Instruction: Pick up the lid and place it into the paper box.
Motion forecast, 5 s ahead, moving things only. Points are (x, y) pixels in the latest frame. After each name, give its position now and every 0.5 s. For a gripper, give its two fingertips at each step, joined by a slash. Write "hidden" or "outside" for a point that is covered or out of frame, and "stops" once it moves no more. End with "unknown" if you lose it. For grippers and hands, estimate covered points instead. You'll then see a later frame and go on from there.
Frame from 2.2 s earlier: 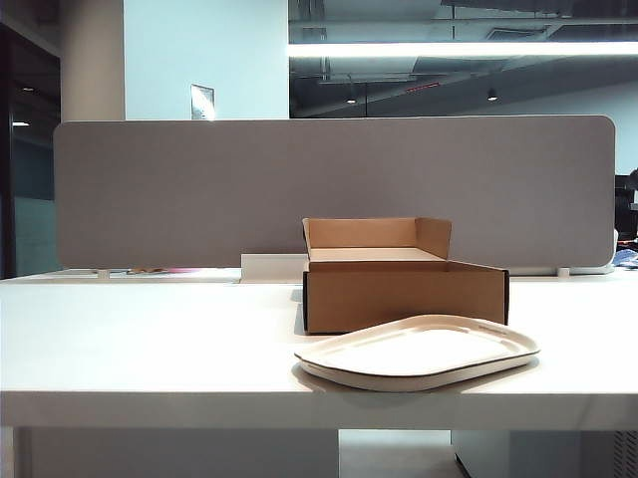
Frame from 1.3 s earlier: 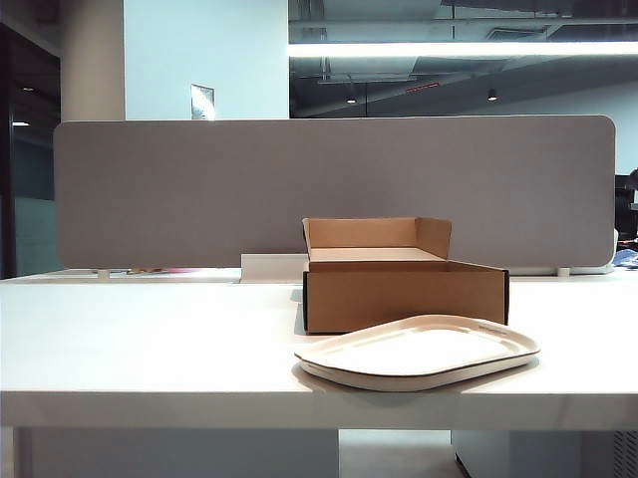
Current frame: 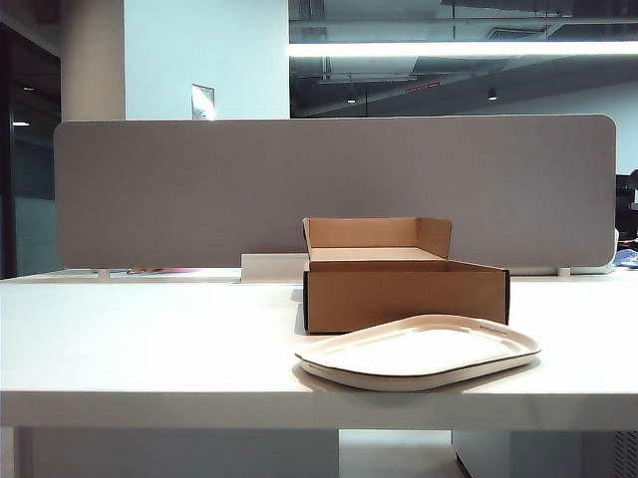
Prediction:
robot's right gripper: outside outside outside (542, 109)/(550, 116) (451, 176)/(492, 219) (445, 208)/(491, 267) (439, 249)/(514, 329) (471, 225)/(531, 273) (502, 270)/(565, 310) (481, 298)/(538, 327) (491, 319)/(539, 333)

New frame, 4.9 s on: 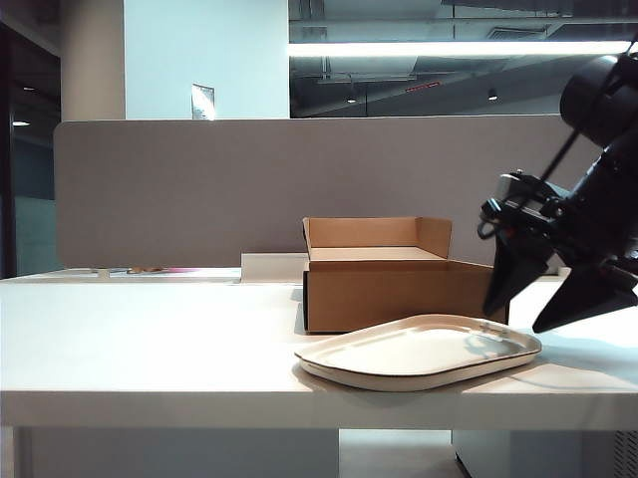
beige oblong lid: (418, 353) (418, 353) (418, 353) (413, 353) (402, 353) (396, 314) (382, 263) (372, 197) (389, 214) (396, 265) (397, 286)
robot's right gripper: (489, 315)/(537, 330) (498, 325)/(532, 333) (492, 337)/(524, 343) (496, 341)/(508, 343) (494, 334)/(496, 335) (478, 268)/(481, 269) (457, 222)/(459, 223) (450, 159)/(452, 160) (460, 172)/(462, 172) (444, 204)/(467, 205) (501, 136)/(502, 136)

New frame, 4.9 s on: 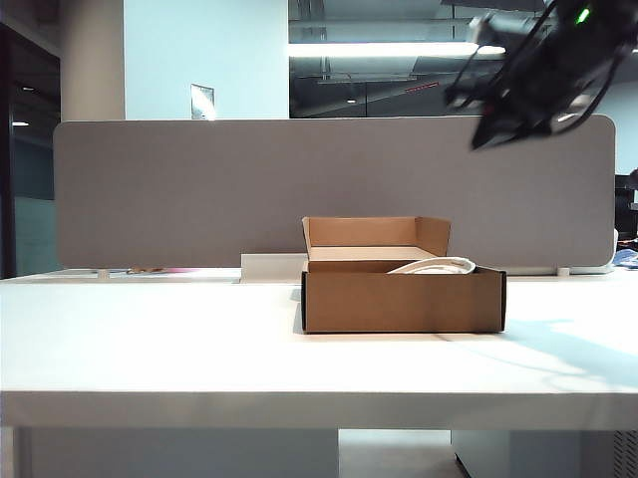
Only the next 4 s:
robot's right gripper: (482, 146)/(483, 146) (587, 142)/(589, 142) outside outside outside outside outside outside outside

